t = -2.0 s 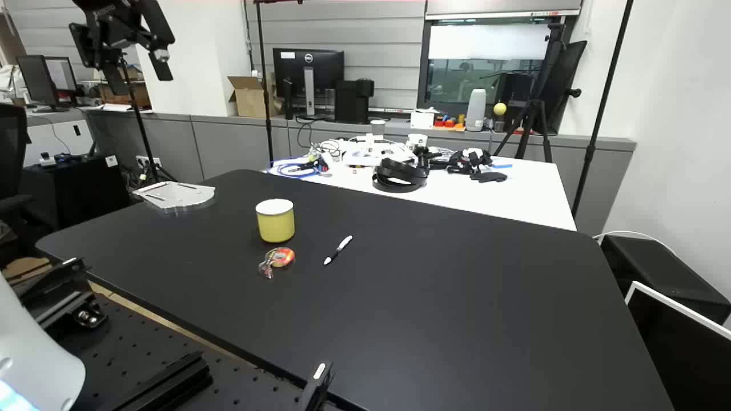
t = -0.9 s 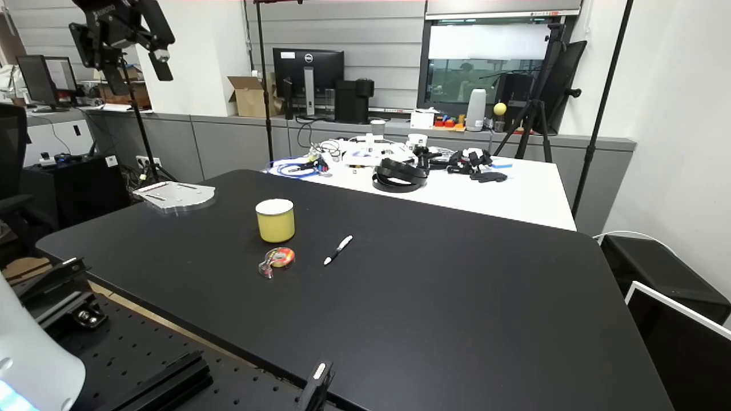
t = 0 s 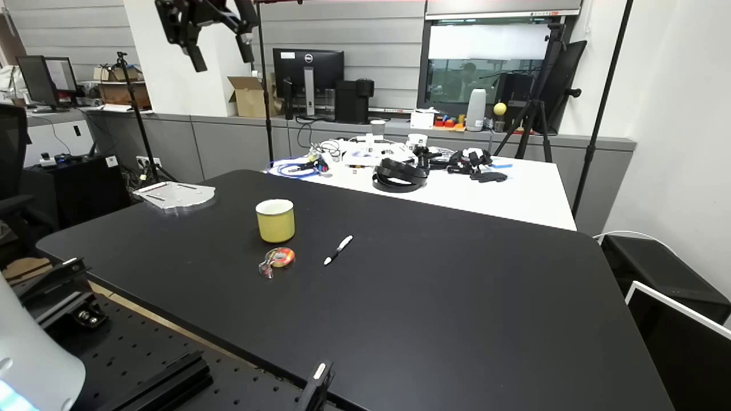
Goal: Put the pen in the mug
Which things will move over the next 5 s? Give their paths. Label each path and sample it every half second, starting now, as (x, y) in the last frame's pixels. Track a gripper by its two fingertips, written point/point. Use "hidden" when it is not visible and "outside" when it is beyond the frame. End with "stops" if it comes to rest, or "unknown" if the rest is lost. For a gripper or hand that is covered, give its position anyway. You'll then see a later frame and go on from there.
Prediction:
gripper: (248, 61)/(205, 70) (331, 61)/(290, 68) (369, 98)/(335, 100) (366, 150)/(337, 149) (357, 194)/(328, 193) (352, 218)/(324, 215) (353, 218)/(325, 215) (353, 220)/(325, 217) (352, 230)/(325, 226) (355, 235)/(328, 230) (357, 240)/(330, 233)

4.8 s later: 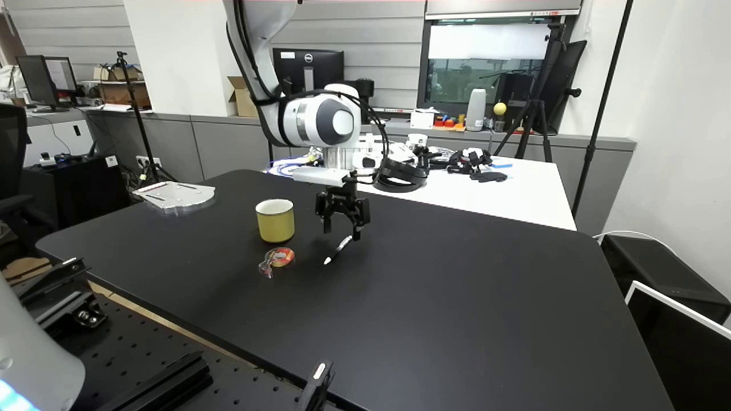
gripper: (356, 238)/(329, 232) (357, 241)/(330, 234) (356, 244)/(331, 237) (350, 244)/(338, 240) (350, 243)/(344, 241) (356, 238)/(350, 237) (356, 219)/(352, 217) (359, 224)/(344, 220) (365, 229)/(340, 222) (361, 240)/(339, 232) (354, 245)/(345, 241)

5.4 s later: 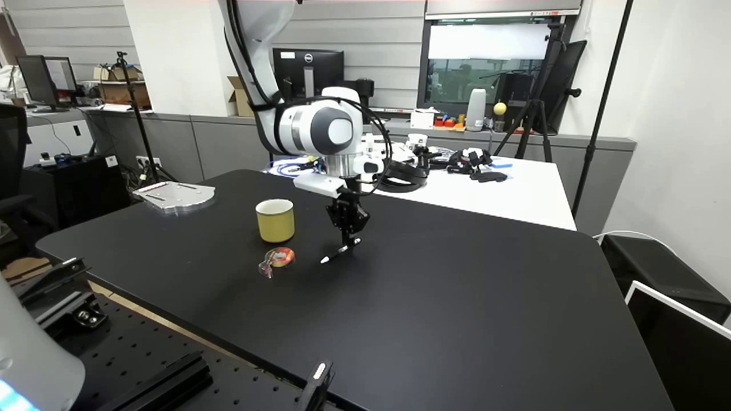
black and white pen: (340, 251) (340, 251) (340, 251) (340, 239) (335, 220) (318, 207) (293, 191) (275, 174) (268, 173) (267, 176) (266, 179)
gripper: (351, 244)/(348, 243) (353, 248)/(345, 244) (351, 248)/(347, 246) (352, 238)/(349, 236) (347, 216)/(343, 214) (328, 207)/(325, 206) (304, 194)/(300, 194) (284, 174)/(281, 175) (276, 181)/(273, 179) (270, 183)/(268, 181) (273, 188)/(271, 185)

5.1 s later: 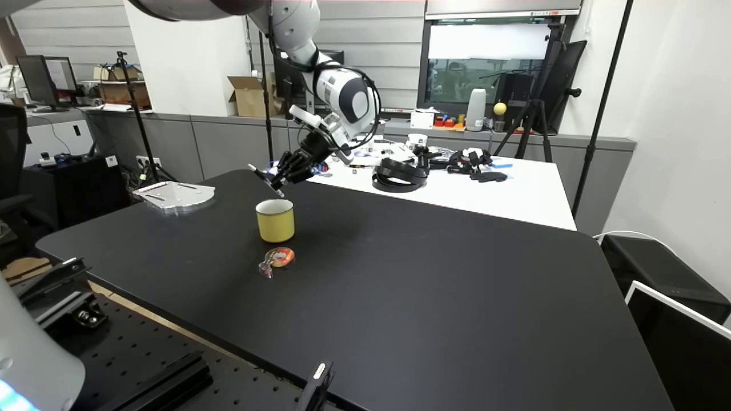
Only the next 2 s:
black and white pen: (266, 180) (270, 185) (277, 195) (284, 206) (285, 208)
gripper: (273, 189)/(271, 187) (276, 194)/(274, 191) (281, 201)/(279, 198) (285, 203)/(280, 197) (289, 179)/(275, 168)

